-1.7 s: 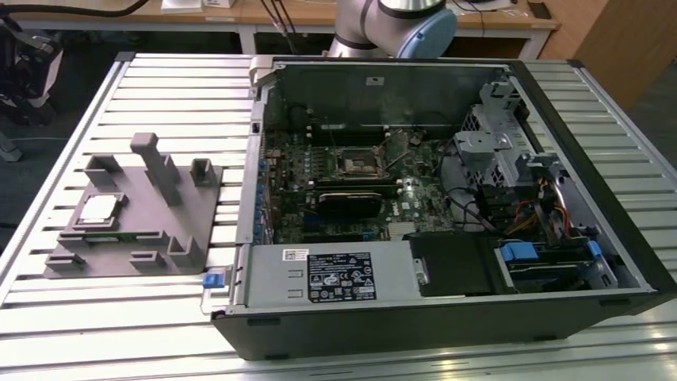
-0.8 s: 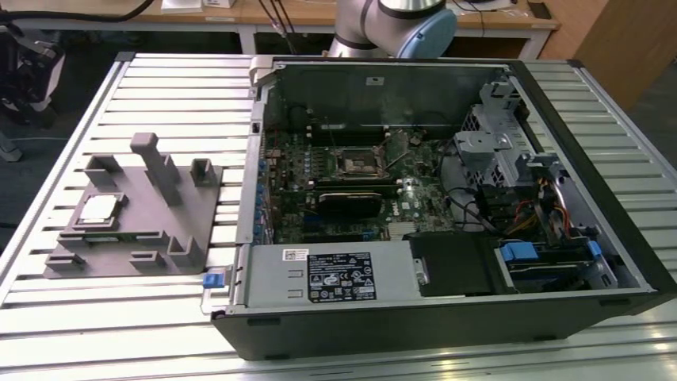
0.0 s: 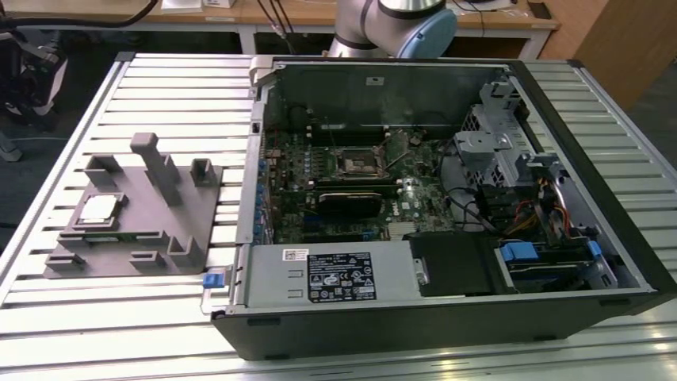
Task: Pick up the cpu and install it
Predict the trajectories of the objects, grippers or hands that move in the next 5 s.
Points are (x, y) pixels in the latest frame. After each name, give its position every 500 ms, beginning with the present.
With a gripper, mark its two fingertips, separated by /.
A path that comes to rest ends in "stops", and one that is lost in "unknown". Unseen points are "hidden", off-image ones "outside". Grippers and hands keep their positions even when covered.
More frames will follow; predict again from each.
gripper: (66, 143)/(65, 143) (67, 145)/(66, 145) (68, 146)/(68, 146) (69, 148)/(69, 148) (71, 149)/(70, 149) (72, 151)/(72, 151) (73, 152)/(73, 152) (74, 154)/(74, 154) stops

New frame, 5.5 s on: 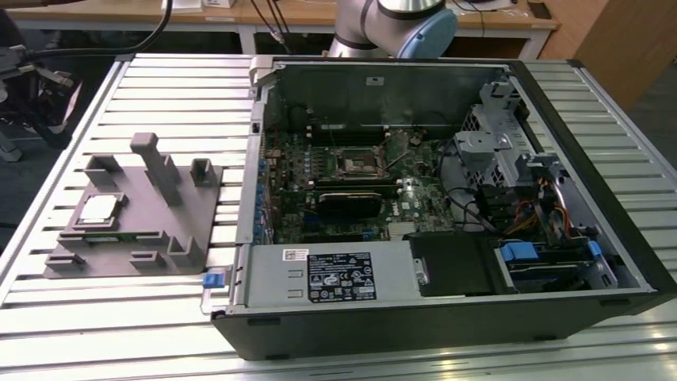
gripper: (78, 158)/(77, 158) (79, 159)/(78, 159) (80, 160)/(79, 160) (81, 162)/(81, 162) (82, 164)/(82, 164) (85, 167)/(84, 167) (86, 168)/(85, 168) (89, 171)/(88, 171) (90, 176)/(87, 176) (93, 180)/(76, 180) (99, 183)/(70, 183)

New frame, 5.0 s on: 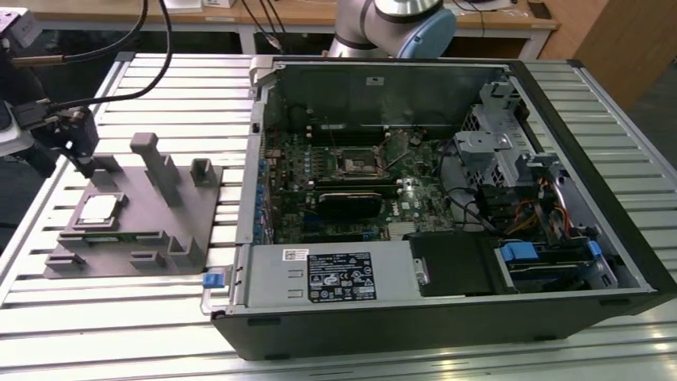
gripper: (99, 183)/(70, 183) (109, 185)/(65, 185) (115, 186)/(64, 186) (115, 189)/(65, 190) (117, 193)/(67, 194) (119, 196)/(70, 197) (121, 201)/(73, 202) (124, 207)/(77, 208) (126, 210)/(80, 211) (129, 212)/(83, 214) (131, 215)/(86, 216)

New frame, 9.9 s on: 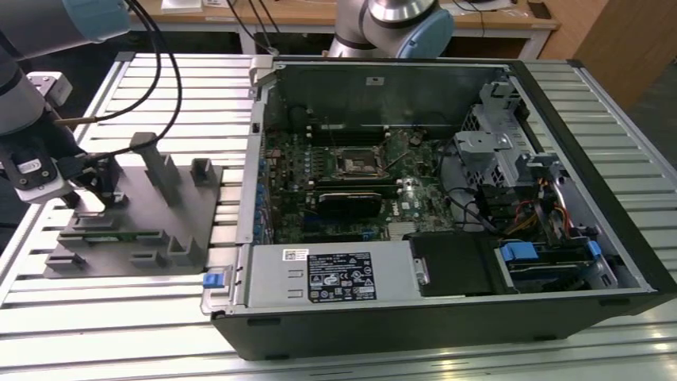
silver square CPU: (92, 200) (91, 199) (89, 198) (88, 197) (87, 196) (86, 195) (85, 194) (85, 193) (83, 191) stops
gripper: (119, 210)/(90, 211) (118, 208)/(89, 209) (117, 207)/(88, 208) (116, 206)/(87, 207) (116, 205)/(86, 206) (115, 205)/(86, 206) (115, 204)/(85, 205) (114, 203)/(84, 204) (112, 201)/(82, 202) stops

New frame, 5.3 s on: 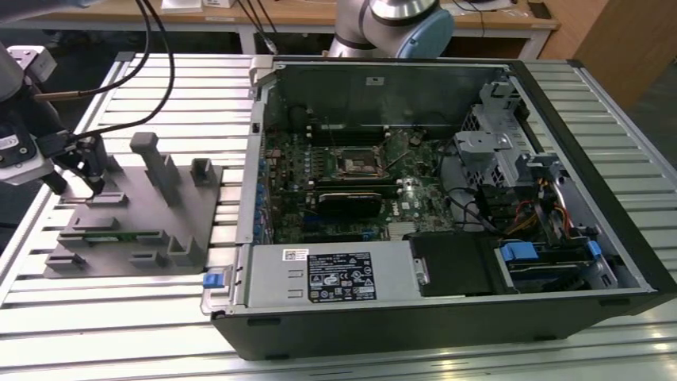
silver square CPU: (78, 186) (77, 184) (75, 182) (74, 181) (73, 180) (72, 179) (71, 178) (71, 177) (70, 176) stops
gripper: (109, 197)/(78, 198) (107, 195)/(76, 196) (106, 194)/(75, 195) (105, 193)/(74, 194) (104, 192)/(73, 193) (104, 191)/(72, 192) (103, 190)/(72, 191) (102, 189)/(71, 190) (101, 188)/(70, 188) stops

